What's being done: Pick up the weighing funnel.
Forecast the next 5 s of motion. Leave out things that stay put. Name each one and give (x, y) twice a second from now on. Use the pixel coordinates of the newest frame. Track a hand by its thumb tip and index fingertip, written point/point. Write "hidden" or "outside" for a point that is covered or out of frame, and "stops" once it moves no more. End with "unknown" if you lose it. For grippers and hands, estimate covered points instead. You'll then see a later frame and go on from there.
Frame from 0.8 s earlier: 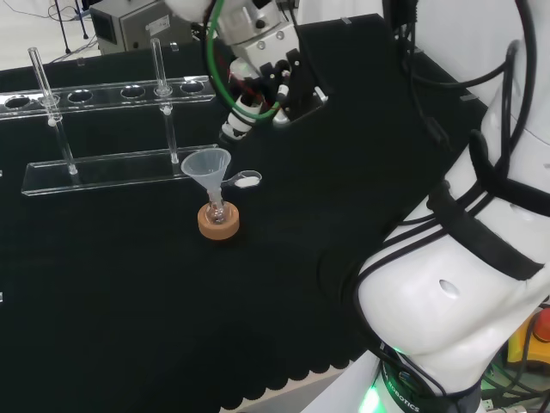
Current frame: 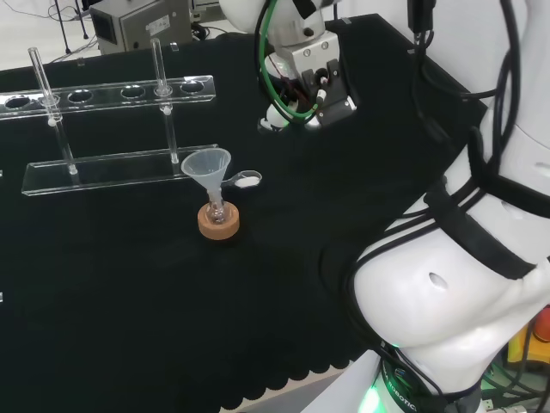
white five-fingered robot hand: (262, 128)/(266, 96) (269, 147)/(268, 112) (266, 163)/(266, 133) (259, 173)/(260, 143) (254, 182)/(254, 152) (250, 186)/(251, 157) (249, 187)/(250, 159) (248, 187)/(249, 160) (245, 189)/(246, 163) (240, 191)/(243, 168) (241, 189)/(245, 170)

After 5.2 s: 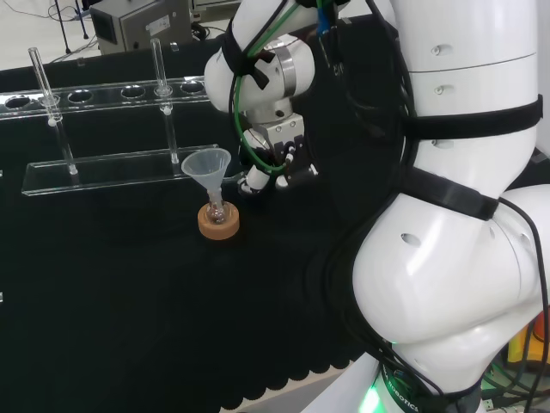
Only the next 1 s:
clear glass weighing funnel with white powder: (243, 177) (253, 156) (266, 136)
white five-fingered robot hand: (242, 188)/(246, 169) (250, 168)/(256, 148) (267, 148)/(270, 129)

